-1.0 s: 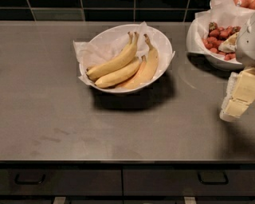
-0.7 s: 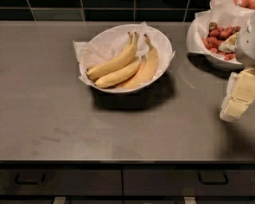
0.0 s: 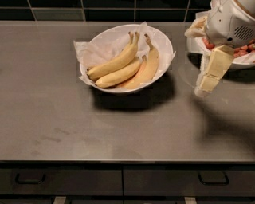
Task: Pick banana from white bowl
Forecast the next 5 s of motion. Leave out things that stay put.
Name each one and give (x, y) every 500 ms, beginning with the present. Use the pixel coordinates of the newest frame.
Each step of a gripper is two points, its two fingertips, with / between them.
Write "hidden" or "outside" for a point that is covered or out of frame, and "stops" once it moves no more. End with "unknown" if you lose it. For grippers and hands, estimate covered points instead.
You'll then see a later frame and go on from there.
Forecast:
robot gripper: (200, 94)/(186, 34) (192, 88)/(177, 30) (184, 81)/(169, 27) (174, 75)/(155, 24) (167, 73)/(148, 22) (161, 70)/(141, 20) (144, 63)/(123, 18) (139, 62)/(118, 17) (131, 62)/(109, 20) (130, 63)/(109, 21) (127, 67)/(106, 28)

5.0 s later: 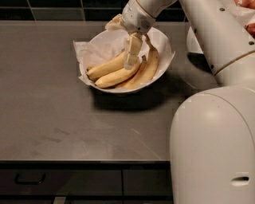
yellow banana: (116, 62) (116, 62) (116, 62) (116, 62) (116, 62) (114, 61) (112, 60) (113, 58) (117, 54) (120, 53) (120, 54)
robot gripper: (127, 67)/(106, 28) (126, 69)/(106, 31) (124, 71)/(106, 33) (122, 72)/(106, 38) (119, 72)/(107, 48) (115, 70)/(108, 55) (112, 67)/(108, 55) (113, 65)/(109, 53) (118, 60)/(114, 49) (118, 60)/(117, 47) (116, 62)/(117, 46)

